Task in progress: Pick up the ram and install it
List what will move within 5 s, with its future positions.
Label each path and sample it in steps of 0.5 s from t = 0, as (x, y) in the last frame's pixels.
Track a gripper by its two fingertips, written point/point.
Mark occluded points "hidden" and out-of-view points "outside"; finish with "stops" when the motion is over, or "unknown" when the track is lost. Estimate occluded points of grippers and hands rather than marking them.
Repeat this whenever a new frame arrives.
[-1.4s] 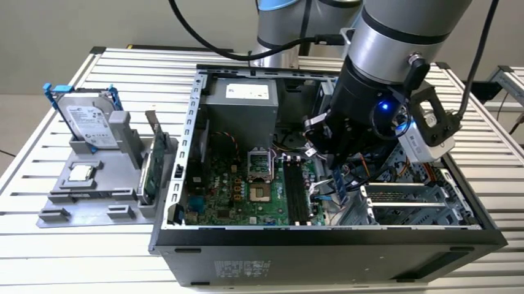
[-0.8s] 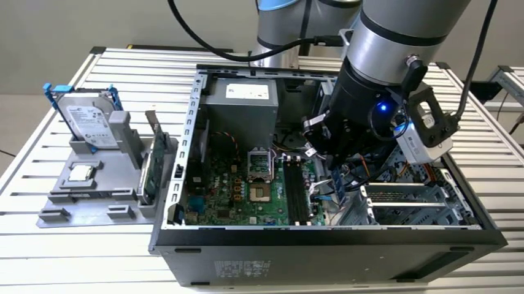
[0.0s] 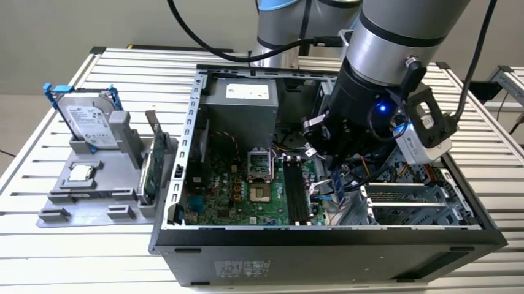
RAM stick: (337, 180) (334, 181) (332, 182) (330, 182) (328, 183) (325, 183) (323, 184) stops
gripper: (333, 165)/(333, 165) (332, 166)/(332, 166) (331, 166)/(331, 166) (329, 167)/(329, 167) (326, 167)/(326, 167) (323, 167)/(323, 167) (321, 168)/(321, 168) stops

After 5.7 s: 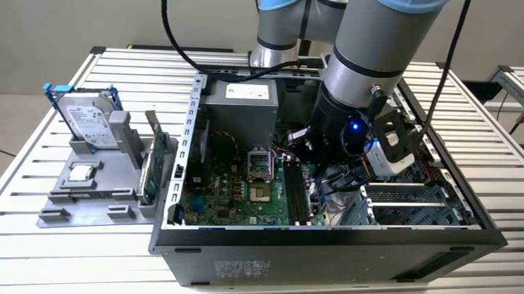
gripper: (317, 173)/(317, 173) (316, 174)/(316, 174) (315, 174)/(315, 174) (314, 174)/(314, 174) (314, 174)/(314, 174) (313, 174)/(313, 174) (311, 176)/(311, 176) (311, 177)/(311, 177) (310, 178)/(310, 178) stops

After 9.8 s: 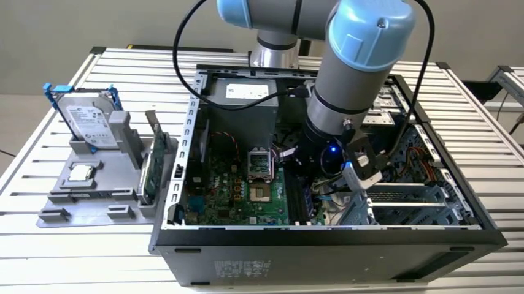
gripper: (306, 183)/(306, 183) (305, 183)/(305, 183) (305, 183)/(305, 183) (304, 184)/(304, 184) (304, 185)/(304, 185) (304, 185)/(304, 185) (304, 185)/(304, 185) (327, 182)/(283, 182) (328, 181)/(283, 180) (330, 177)/(284, 176) (331, 174)/(285, 173)

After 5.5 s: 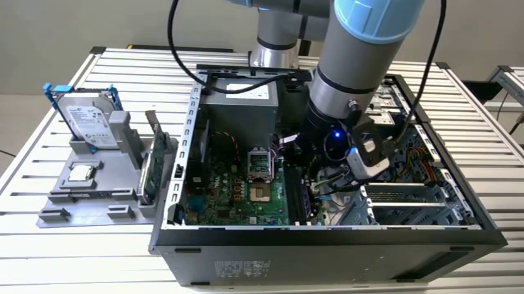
gripper: (333, 171)/(286, 170) (334, 168)/(287, 167) (335, 166)/(287, 166) (309, 170)/(309, 170) stops

